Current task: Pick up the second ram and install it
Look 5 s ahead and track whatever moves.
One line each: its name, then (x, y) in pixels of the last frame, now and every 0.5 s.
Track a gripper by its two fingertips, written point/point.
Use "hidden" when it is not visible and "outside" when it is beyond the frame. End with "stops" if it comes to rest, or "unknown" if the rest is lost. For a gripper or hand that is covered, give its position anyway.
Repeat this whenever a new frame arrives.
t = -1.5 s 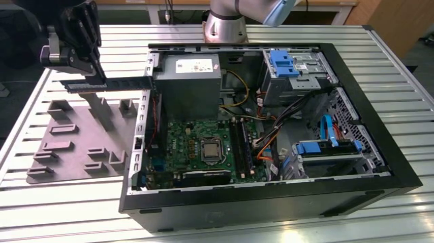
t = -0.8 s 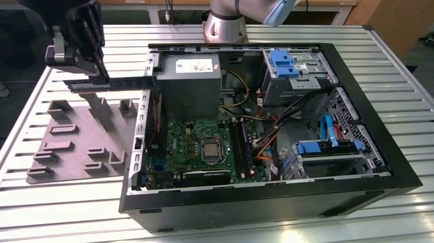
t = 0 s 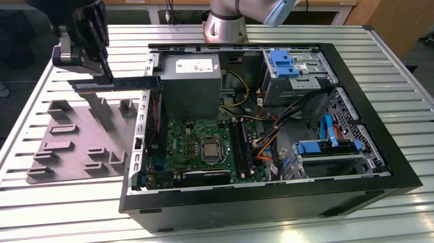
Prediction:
blue RAM stick: (115, 84) (118, 84) (120, 84) (123, 84) (125, 84) (127, 84) (129, 84) (132, 84) (135, 84) (138, 84) (140, 83)
gripper: (106, 87)/(106, 87) (108, 87)/(108, 87) (111, 86)/(111, 87) (113, 86)/(113, 87) (116, 86)/(115, 87) (118, 86)/(117, 87) (120, 86)/(120, 87) (123, 86)/(123, 87) (126, 86)/(125, 87) (128, 86)/(128, 87) (131, 86)/(131, 87)

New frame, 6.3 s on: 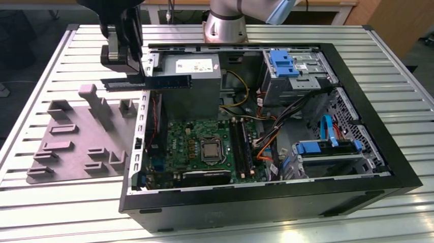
blue RAM stick: (147, 83) (151, 83) (154, 83) (158, 83) (162, 82) (165, 82) (169, 82) (173, 82) (178, 82) (183, 82) (189, 82)
gripper: (138, 85)/(138, 86) (141, 85)/(141, 86) (145, 85)/(145, 86) (149, 85)/(149, 86) (153, 85)/(152, 86) (157, 85)/(156, 86) (161, 84)/(161, 85) (165, 84)/(165, 85) (169, 84)/(169, 85) (174, 84)/(174, 85) (182, 84)/(182, 85)

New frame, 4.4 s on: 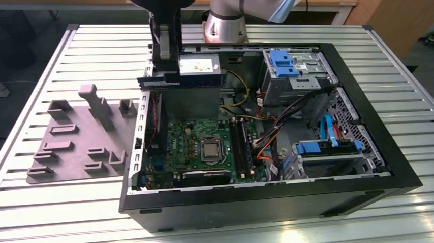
blue RAM stick: (182, 82) (188, 82) (195, 82) (197, 82) (200, 83) (202, 83) (203, 84) (204, 85) (205, 87) (207, 88) (208, 89)
gripper: (173, 84)/(173, 85) (180, 84)/(180, 85) (188, 84)/(188, 85) (192, 84)/(192, 85) (194, 85)/(194, 86) (194, 85)/(194, 86) (195, 86)/(195, 87) (196, 88)/(196, 89) (197, 89)/(197, 90) (199, 89)/(199, 90) (201, 90)/(201, 91)

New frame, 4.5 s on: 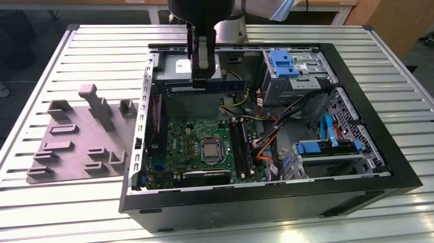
blue RAM stick: (207, 88) (208, 89) (208, 91) (208, 94) (209, 96) (209, 98) (210, 100) (210, 102) (211, 103) (213, 104) (214, 106)
gripper: (199, 89)/(199, 90) (201, 90)/(201, 91) (202, 92)/(202, 93) (202, 95)/(202, 96) (203, 97)/(203, 98) (203, 99)/(203, 100) (203, 101)/(203, 102) (203, 103)/(204, 104) (205, 104)/(205, 105) (207, 106)/(207, 107) (209, 107)/(209, 108)

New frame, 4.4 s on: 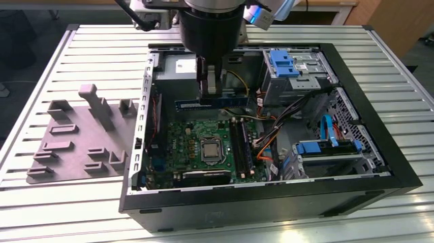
blue RAM stick: (212, 104) (214, 105) (216, 107) (217, 108) (219, 109) (220, 111) (220, 113) (221, 114) (222, 115) stops
gripper: (207, 106)/(207, 106) (209, 107)/(209, 108) (211, 108)/(211, 109) (212, 109)/(212, 110) (214, 110)/(214, 111) (214, 112)/(214, 112) (215, 113)/(215, 114) (216, 115)/(216, 115) (216, 116)/(216, 117) stops

